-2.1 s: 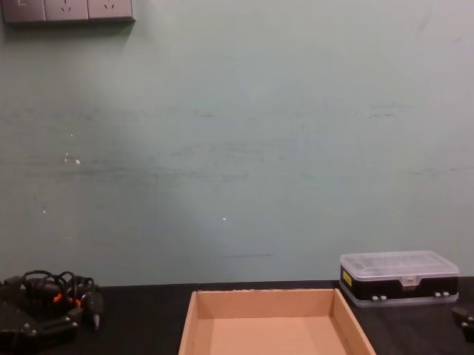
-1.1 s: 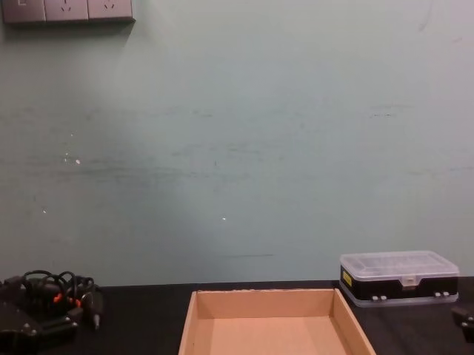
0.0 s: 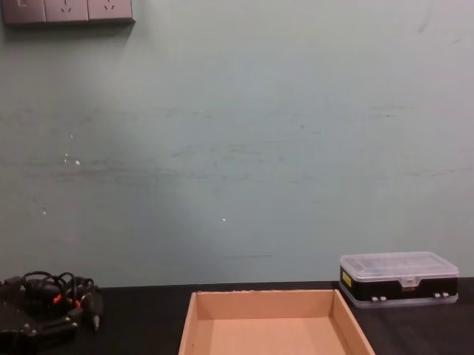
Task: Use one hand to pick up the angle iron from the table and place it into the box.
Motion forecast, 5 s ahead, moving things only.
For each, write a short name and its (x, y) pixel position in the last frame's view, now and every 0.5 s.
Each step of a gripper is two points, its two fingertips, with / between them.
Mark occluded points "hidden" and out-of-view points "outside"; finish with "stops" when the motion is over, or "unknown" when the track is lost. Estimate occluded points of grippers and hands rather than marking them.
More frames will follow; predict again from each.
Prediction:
robot's right gripper: outside outside outside outside outside outside outside outside outside (454, 295)/(458, 293) (346, 251)/(350, 249)

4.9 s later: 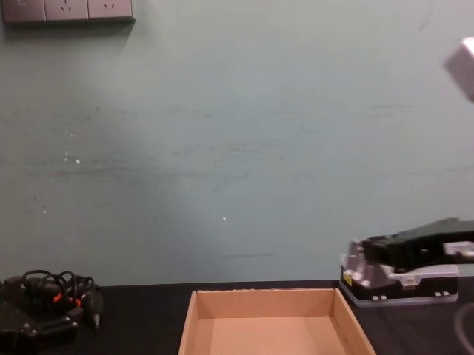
silver angle iron: (367, 267) (295, 294) (287, 328) (290, 334) (293, 339) stops
robot's right gripper: (365, 249)/(370, 248) (292, 278)/(295, 276) (282, 312)/(285, 310) (287, 320)/(290, 318) (278, 324)/(294, 313) (268, 331)/(302, 307) (262, 310)/(302, 280) outside/(359, 326) outside outside outside

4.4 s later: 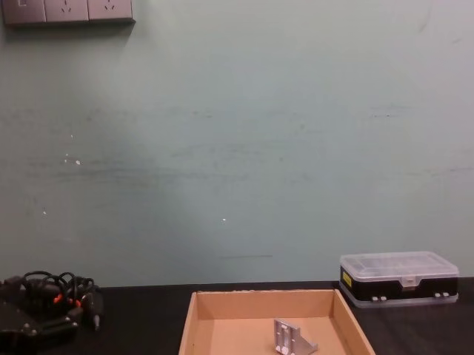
silver angle iron: hidden hidden hidden hidden hidden hidden hidden hidden (356, 331) (313, 293) (314, 305)
robot's right gripper: outside outside outside outside outside outside outside outside (354, 317)/(363, 298) (302, 288)/(316, 277) (302, 301)/(319, 291)

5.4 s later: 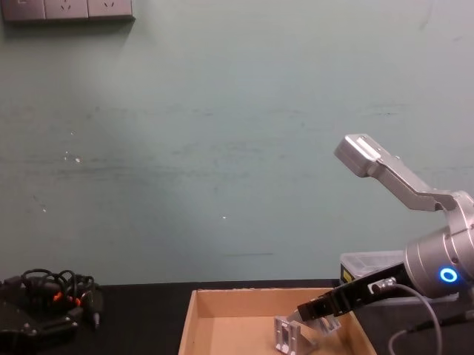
silver angle iron: (317, 316) (321, 333) stops
robot's right gripper: (304, 313)/(321, 304) (300, 313)/(324, 300) (292, 317)/(330, 296) (292, 309)/(331, 289) (288, 318)/(329, 295) outside/(333, 342) outside outside outside outside outside

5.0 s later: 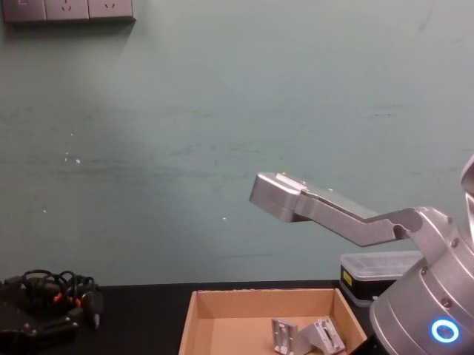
silver angle iron with large holes: hidden hidden hidden (256, 341) (251, 333) (247, 340) (248, 344) stops
robot's right gripper: outside outside outside (263, 302)/(268, 300) (251, 307)/(255, 305) (250, 323)/(254, 321) (250, 324)/(254, 322) (237, 330)/(262, 318) (226, 328)/(272, 305) (240, 286)/(290, 261) (274, 287)/(328, 259)

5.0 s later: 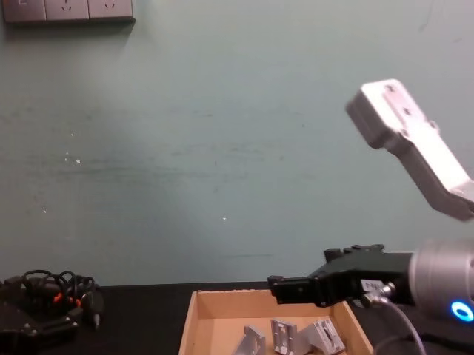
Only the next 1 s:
robot's right gripper: (274, 287)/(328, 259) (283, 282)/(338, 253) (282, 282)/(337, 253)

